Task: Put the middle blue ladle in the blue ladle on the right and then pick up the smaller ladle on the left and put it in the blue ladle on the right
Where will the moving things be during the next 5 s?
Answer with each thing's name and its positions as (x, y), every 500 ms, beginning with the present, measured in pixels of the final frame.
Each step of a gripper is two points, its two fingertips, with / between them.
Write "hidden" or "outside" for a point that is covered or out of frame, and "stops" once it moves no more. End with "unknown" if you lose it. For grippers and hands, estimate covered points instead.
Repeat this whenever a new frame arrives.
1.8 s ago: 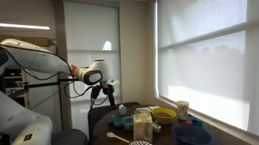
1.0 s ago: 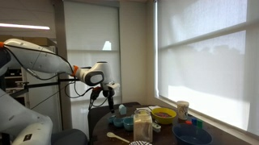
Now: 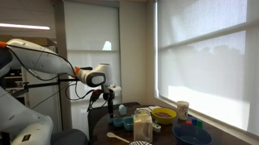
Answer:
medium blue ladle: (119, 122) (119, 122) (119, 122) (119, 122) (119, 121) (122, 116) (125, 112) (128, 113) (131, 114) (130, 115) (130, 116)
gripper: (112, 117)/(112, 111) (115, 124)/(114, 117) (116, 126)/(117, 119) (118, 128)/(118, 124) (119, 125)/(119, 125) (120, 121)/(120, 121) (123, 115)/(123, 115) (126, 120)/(126, 120) (131, 120)/(131, 120) (128, 122)/(129, 122) (127, 122)/(128, 121)

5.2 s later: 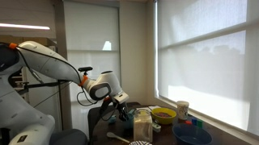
medium blue ladle: (129, 117) (130, 119) (128, 122) stops
small blue ladle: (112, 119) (112, 119) (112, 119) (112, 119) (112, 119) (112, 119) (112, 119) (112, 119) (113, 118) (115, 114) (118, 114)
gripper: (128, 123)/(128, 121) (128, 124)/(129, 117) (127, 124)/(129, 115) (129, 120)/(130, 110) (124, 115)/(124, 106) (115, 116)/(114, 108) (114, 121)/(112, 114) (113, 124)/(112, 119) (114, 121)/(114, 121) (116, 118)/(116, 118) (118, 115)/(118, 115)

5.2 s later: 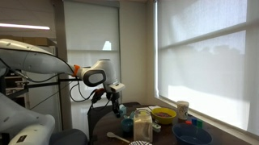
small blue ladle: (119, 114) (122, 116) (125, 118) (128, 119) (129, 117) (129, 118) stops
gripper: (119, 117)/(119, 117) (123, 121)/(123, 120) (126, 122)/(126, 122) (128, 124)/(128, 122) (129, 122)/(129, 115) (128, 115)/(127, 106) (129, 114)/(126, 106) (132, 111)/(125, 106) (133, 113)/(124, 108) (133, 114)/(124, 111) (133, 115)/(123, 112)

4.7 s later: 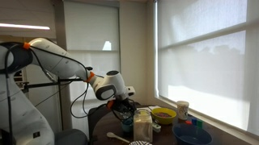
gripper: (134, 115)/(124, 112) (132, 116)/(122, 112) (133, 115)/(123, 112) (133, 115)/(123, 113) (133, 115)/(123, 113) (132, 115)/(121, 114) (130, 115)/(121, 115) (131, 114)/(120, 114) (129, 111)/(118, 109) (126, 107)/(117, 102) (125, 108)/(119, 101)

